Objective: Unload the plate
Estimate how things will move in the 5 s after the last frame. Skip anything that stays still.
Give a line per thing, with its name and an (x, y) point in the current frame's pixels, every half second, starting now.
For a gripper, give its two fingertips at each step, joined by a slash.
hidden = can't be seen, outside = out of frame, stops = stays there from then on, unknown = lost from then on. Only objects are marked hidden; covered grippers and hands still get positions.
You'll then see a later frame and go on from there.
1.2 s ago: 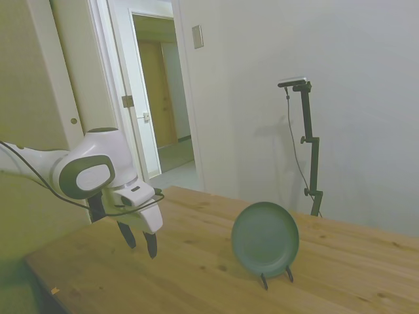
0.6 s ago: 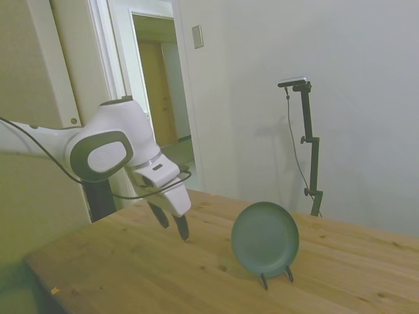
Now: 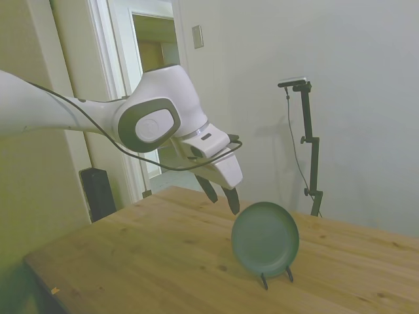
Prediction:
green plate: (265, 239) (265, 239) (265, 239) (265, 239) (265, 239) (265, 239) (264, 239) (263, 237) (263, 234) (262, 230) (250, 221)
gripper: (236, 211)/(217, 201) (246, 215)/(226, 201) (268, 208)/(245, 194) (264, 208)/(242, 193) (264, 213)/(243, 196) (260, 214)/(240, 196) (253, 213)/(239, 199) (248, 211)/(241, 204) (245, 208)/(245, 207) (246, 202)/(246, 202) (227, 179)/(227, 179)

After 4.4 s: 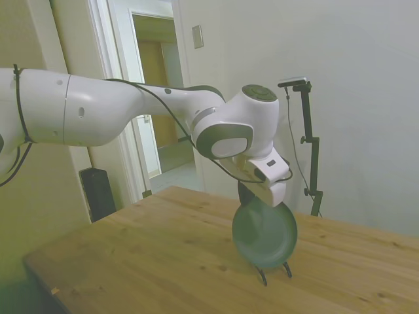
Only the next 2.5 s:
green plate: (264, 232) (252, 223) (240, 213) (228, 204) (237, 213) (245, 223)
gripper: (246, 204)/(246, 204) (238, 185)/(238, 185) (194, 165)/(194, 165) (210, 183)/(210, 183) (223, 201)/(223, 201) (228, 212)/(228, 212)

